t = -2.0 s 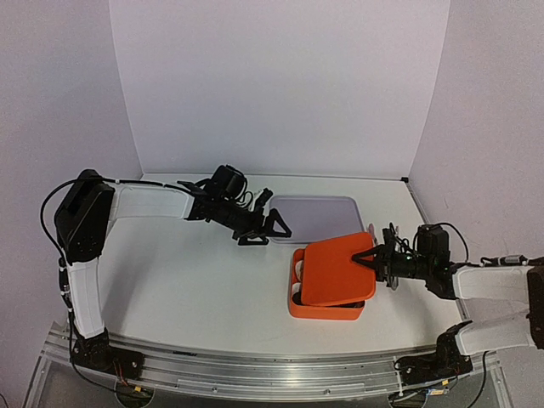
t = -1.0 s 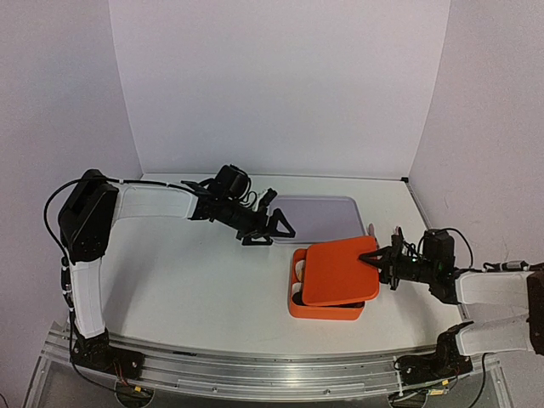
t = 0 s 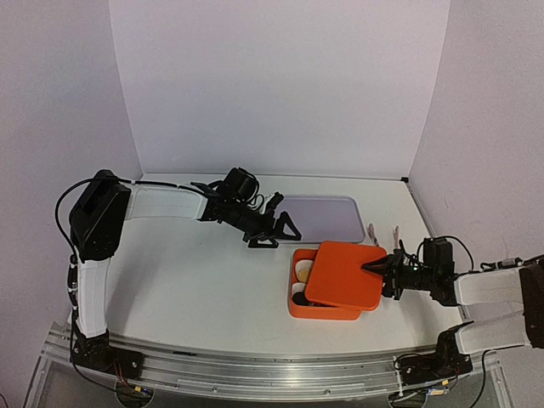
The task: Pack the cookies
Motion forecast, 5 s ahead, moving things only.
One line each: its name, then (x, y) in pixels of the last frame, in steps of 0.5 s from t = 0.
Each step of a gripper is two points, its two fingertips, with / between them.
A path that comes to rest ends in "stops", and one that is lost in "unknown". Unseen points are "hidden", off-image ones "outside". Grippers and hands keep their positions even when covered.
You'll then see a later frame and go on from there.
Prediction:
orange tin lid: (345, 275) (353, 276) (353, 276) (345, 274) (339, 272) (339, 272) (339, 271) (335, 272) (330, 276) (325, 279) (322, 280)
robot's left gripper: (277, 245)/(299, 238) (278, 247)/(301, 239) (281, 247)/(303, 239) (285, 250)/(306, 243) (286, 259)/(308, 252) (287, 261)/(309, 254) (289, 259)/(311, 252) (290, 259)/(312, 252) (290, 259)/(312, 252) stops
robot's right gripper: (364, 265)/(366, 278) (369, 267)/(374, 280) (368, 273)/(375, 286) (363, 274)/(372, 290) (358, 272)/(367, 287) (361, 270)/(372, 282) (361, 262)/(373, 273) (358, 264)/(368, 271) (355, 269)/(363, 274) (353, 271)/(359, 274) (353, 271)/(357, 275)

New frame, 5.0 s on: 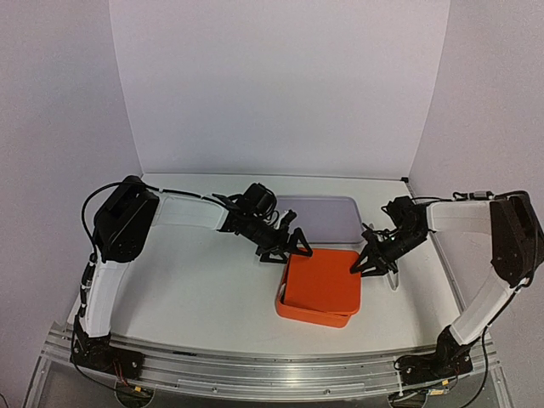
orange tin lid: (322, 280) (320, 277) (319, 275) (316, 276) (314, 278) (320, 281) (332, 283) (340, 284) (340, 284) (336, 283) (327, 280)
orange cookie tin: (317, 288) (314, 286) (314, 286) (314, 286) (314, 288) (318, 289) (330, 294) (338, 296) (338, 296) (334, 294) (324, 290)
robot's left gripper: (287, 261)/(310, 254) (278, 267)/(303, 260) (279, 263)/(303, 254) (276, 268)/(300, 258) (276, 267)/(299, 257) (274, 269)/(298, 260) (275, 267)/(299, 258) (289, 260)/(312, 253) (301, 262)/(322, 258) (305, 268)/(325, 265) (294, 273)/(315, 271)
robot's right gripper: (353, 270)/(357, 274) (354, 270)/(356, 274) (354, 270)/(355, 274) (353, 269)/(353, 272) (348, 275)/(349, 277) (352, 273)/(355, 281) (361, 276)/(371, 290) (372, 283)/(385, 297) (376, 286)/(393, 304) (365, 278)/(379, 297) (350, 266)/(362, 282)

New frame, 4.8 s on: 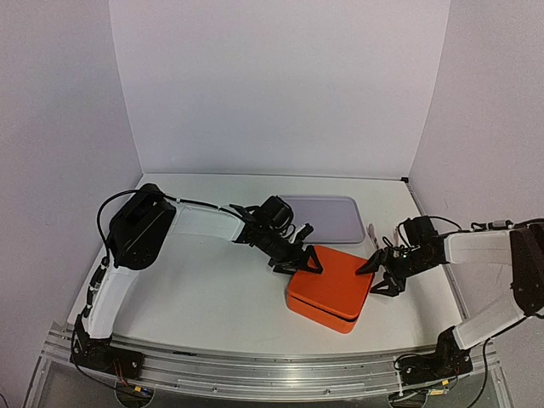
orange tin lid: (331, 281) (320, 278) (313, 275) (311, 275) (309, 278) (307, 282) (307, 283) (311, 283) (314, 283) (316, 282) (317, 279)
orange cookie tin: (328, 292) (318, 287) (311, 285) (310, 285) (308, 288) (306, 291) (306, 292) (310, 292) (313, 292) (315, 291) (317, 287)
robot's left gripper: (300, 273)/(320, 271) (285, 273)/(307, 270) (280, 272)/(303, 269) (273, 269)/(301, 265) (263, 295)/(290, 288) (267, 303)/(285, 294) (267, 303)/(284, 294) (267, 287)/(293, 282) (254, 286)/(281, 285) (283, 315)/(302, 324) (279, 295)/(302, 297)
robot's right gripper: (358, 272)/(370, 289) (342, 264)/(353, 277) (341, 263)/(349, 273) (337, 265)/(349, 281) (332, 290)/(345, 305) (330, 299)/(340, 309) (329, 302)/(340, 310) (328, 302)/(347, 310) (347, 280)/(372, 287) (322, 245)/(340, 250) (324, 258)/(341, 263)

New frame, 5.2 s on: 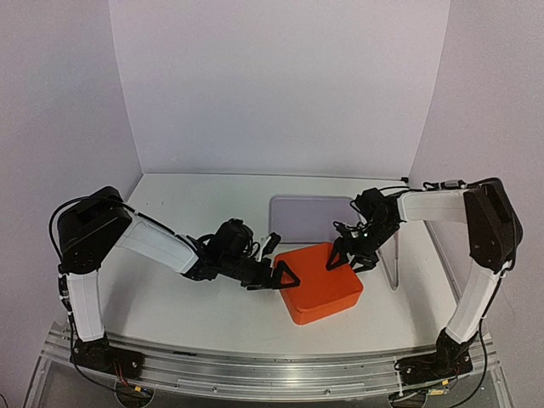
robot's left gripper: (277, 284)/(298, 282) (280, 272)/(302, 268) (276, 276)/(298, 269) (281, 279)/(296, 273) (282, 276)/(293, 271) (281, 277)/(290, 272) (282, 276)/(294, 270) (288, 274)/(293, 272) (280, 283)/(303, 277) (261, 306)/(290, 299) (273, 314)/(294, 301)
robot's right gripper: (328, 267)/(347, 272) (340, 266)/(361, 274) (339, 265)/(357, 272) (341, 272)/(351, 275) (338, 273)/(351, 276) (335, 275)/(349, 280) (336, 274)/(350, 276) (341, 276)/(354, 276) (330, 276)/(352, 277) (328, 293)/(354, 298) (327, 296)/(347, 301)

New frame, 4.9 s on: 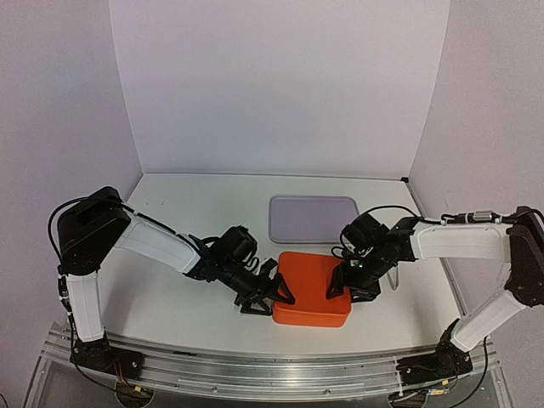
orange tin lid: (313, 282) (312, 281) (312, 279) (313, 277) (318, 272) stops
orange cookie tin: (312, 291) (311, 290) (311, 287) (313, 285) (318, 281) stops
robot's left gripper: (271, 313)/(293, 302) (270, 323)/(295, 306) (275, 314)/(292, 301) (278, 309)/(284, 302) (280, 307)/(291, 297) (274, 294)/(298, 283) (282, 289)/(301, 280) (283, 283)/(293, 276) (281, 281)/(298, 274) (267, 278)/(289, 269) (282, 301)/(300, 290)
robot's right gripper: (328, 296)/(348, 301) (327, 296)/(347, 301) (327, 295)/(346, 301) (328, 295)/(346, 301) (330, 288)/(352, 293) (334, 283)/(361, 287) (333, 280)/(357, 285) (336, 280)/(352, 286) (328, 280)/(355, 286) (327, 235)/(355, 241) (317, 242)/(341, 248)

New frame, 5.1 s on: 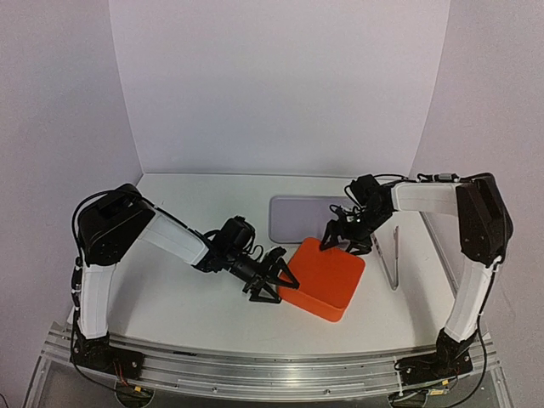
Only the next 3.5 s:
orange tin lid: (321, 273) (324, 273) (324, 273) (322, 271) (320, 267) (317, 263) (314, 264) (311, 264)
orange cookie tin: (320, 281) (324, 281) (323, 281) (321, 279) (319, 276) (316, 272) (313, 272) (310, 273)
robot's left gripper: (280, 299)/(297, 285) (289, 265)/(306, 252) (280, 261)/(302, 252) (284, 260)/(303, 252) (289, 253)/(302, 247) (289, 249)/(297, 244) (283, 250)/(292, 245) (276, 255)/(296, 248)
robot's right gripper: (321, 248)/(344, 255) (332, 281)/(358, 289) (338, 256)/(361, 262) (336, 255)/(355, 258) (340, 254)/(354, 255) (341, 255)/(352, 257) (337, 253)/(349, 254) (324, 248)/(342, 251)

